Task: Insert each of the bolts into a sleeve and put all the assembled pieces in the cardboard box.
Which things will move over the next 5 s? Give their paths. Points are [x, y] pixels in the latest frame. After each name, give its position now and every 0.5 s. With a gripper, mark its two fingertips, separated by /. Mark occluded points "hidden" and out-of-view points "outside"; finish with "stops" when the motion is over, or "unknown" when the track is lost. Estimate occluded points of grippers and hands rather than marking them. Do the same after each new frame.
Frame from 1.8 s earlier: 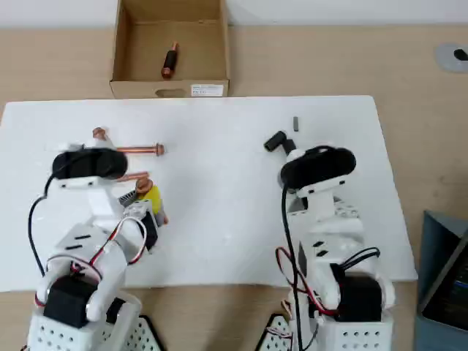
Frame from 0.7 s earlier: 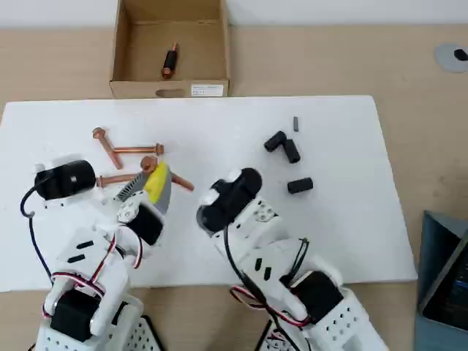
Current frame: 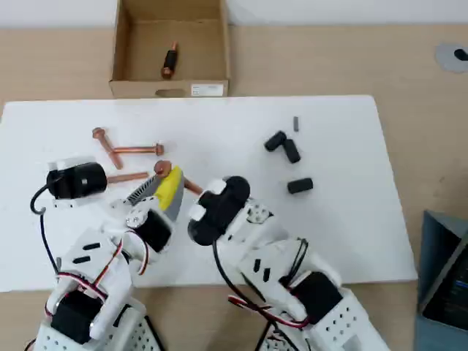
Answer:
copper bolt: [181, 181] [188, 189] [190, 192] [195, 201] [196, 204] [194, 209] [192, 210] hidden [206, 213] [262, 178] hidden
black sleeve: hidden hidden [205, 201] [206, 203] [206, 206] [201, 208] [199, 210] [201, 212] [205, 211] hidden hidden
left gripper: [164, 173]/[178, 167] [171, 184]/[185, 178] [174, 186]/[188, 182] [179, 191]/[194, 187] [181, 194]/[200, 192] [179, 199]/[201, 196] [173, 200]/[204, 198] [162, 195]/[203, 194] [131, 184]/[155, 177] [101, 199]/[110, 197] [106, 214]/[115, 214]
right gripper: [201, 210]/[213, 197] [199, 207]/[211, 193] [196, 206]/[206, 190] [195, 207]/[204, 190] [194, 208]/[203, 191] [190, 212]/[198, 195] [188, 214]/[195, 197] [189, 215]/[196, 198] [194, 212]/[203, 195] [252, 182]/[265, 171] [250, 121]/[263, 112]

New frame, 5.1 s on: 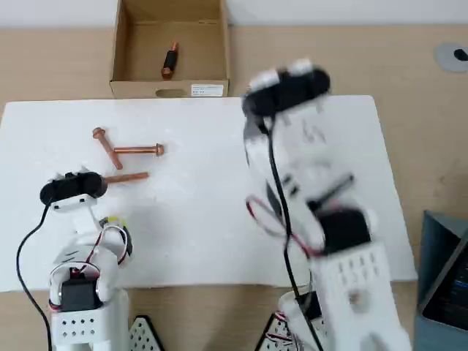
copper bolt: hidden [229, 48] hidden hidden hidden [197, 64] [202, 63] [207, 62] stops
black sleeve: hidden [230, 51] hidden hidden hidden [195, 61] [199, 60] [204, 59] stops
assembled copper bolt with black sleeve: [170, 61] [170, 61] [170, 61] [170, 61] [170, 61] [139, 63] [135, 63] [130, 62] stops
right gripper: [248, 104]/[261, 95] [223, 54]/[237, 46] [205, 58]/[217, 48] [202, 66]/[214, 56] [200, 63]/[218, 50] [202, 59]/[221, 42] [219, 55]/[238, 39] [236, 52]/[256, 36] [274, 78]/[296, 65] [283, 126]/[308, 117] [282, 145]/[306, 137]

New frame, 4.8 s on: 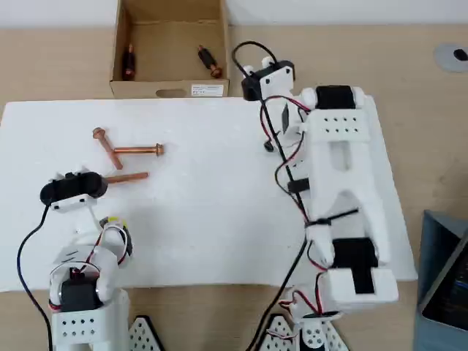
black sleeve: [275, 141] [275, 141] [275, 141] [274, 140] [273, 139] [274, 140] [278, 144] [282, 147] stops
left gripper: [108, 219]/[117, 219] [108, 219]/[117, 219] [108, 219]/[117, 219] [108, 219]/[117, 219] [108, 219]/[117, 219] [108, 217]/[117, 217] [105, 211]/[114, 211] [101, 198]/[109, 199] [95, 168]/[105, 171] [109, 137]/[118, 145] [128, 138]/[135, 154]
right gripper: [282, 143]/[307, 135] [283, 147]/[304, 140] [283, 151]/[301, 145] [284, 148]/[300, 143] [289, 135]/[303, 130] [311, 111]/[325, 108] [336, 153]/[351, 152] [348, 187]/[363, 188] [350, 207]/[365, 208] stops

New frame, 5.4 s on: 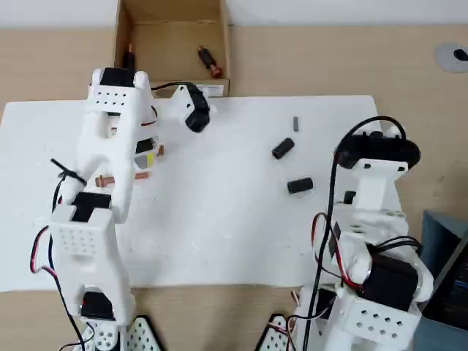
black sleeve: hidden hidden hidden hidden hidden hidden hidden hidden hidden [229, 196] [213, 204]
copper bolt: [140, 150] [140, 151] hidden hidden hidden hidden [145, 145] [148, 165] [144, 180] [165, 183] [172, 176]
left gripper: [142, 139]/[147, 162] [147, 144]/[152, 157] [150, 136]/[155, 144] [150, 115]/[155, 123] [142, 85]/[150, 91] [143, 111]/[154, 116] [143, 137]/[158, 141] [141, 152]/[155, 152] [129, 170]/[145, 165] [146, 174]/[162, 167] [152, 168]/[169, 160]
right gripper: [350, 208]/[365, 208] [350, 207]/[365, 208] [350, 207]/[365, 208] [350, 206]/[365, 207] [353, 198]/[368, 199] [346, 194]/[361, 194] [338, 190]/[354, 189] [284, 189]/[299, 183] [255, 198]/[268, 190] [224, 204]/[237, 192] [205, 211]/[218, 197]

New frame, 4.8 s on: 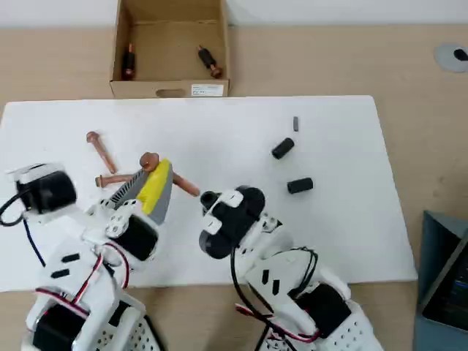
black sleeve: [214, 204] [209, 205] [210, 205] [208, 206] [208, 206] [210, 205] [222, 196] [255, 169] hidden hidden hidden
copper bolt: [170, 175] [175, 179] [184, 186] [201, 200] [208, 207] [213, 208] [224, 198] [257, 170] hidden hidden hidden
left gripper: [151, 167]/[167, 159] [156, 169]/[172, 162] [164, 177]/[180, 172] [183, 190]/[202, 189] [186, 197]/[211, 197] [169, 194]/[194, 192] [128, 186]/[136, 184] [112, 206]/[121, 207] [116, 214]/[124, 215] stops
right gripper: [208, 211]/[220, 197] [201, 211]/[213, 195] [202, 211]/[213, 195] [201, 212]/[212, 196] [201, 212]/[212, 196] [202, 211]/[214, 195] [214, 201]/[229, 187] [242, 155]/[261, 145] [228, 91]/[243, 82] [201, 49]/[214, 42] [192, 48]/[204, 39]

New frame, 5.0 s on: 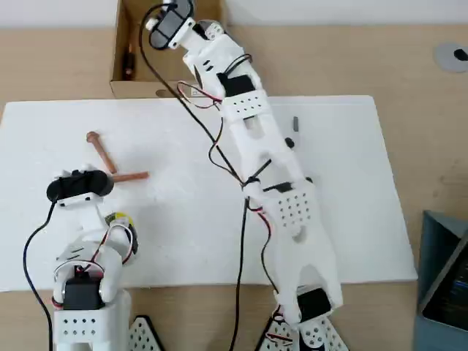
right gripper: [192, 48]/[204, 39] [189, 45]/[205, 9] [189, 49]/[208, 25] [196, 35]/[216, 7] [242, 37]/[266, 16] [304, 64]/[333, 51] [297, 123]/[326, 117] [281, 152]/[308, 153] [267, 143]/[295, 152] [266, 135]/[293, 150] [268, 135]/[293, 151]

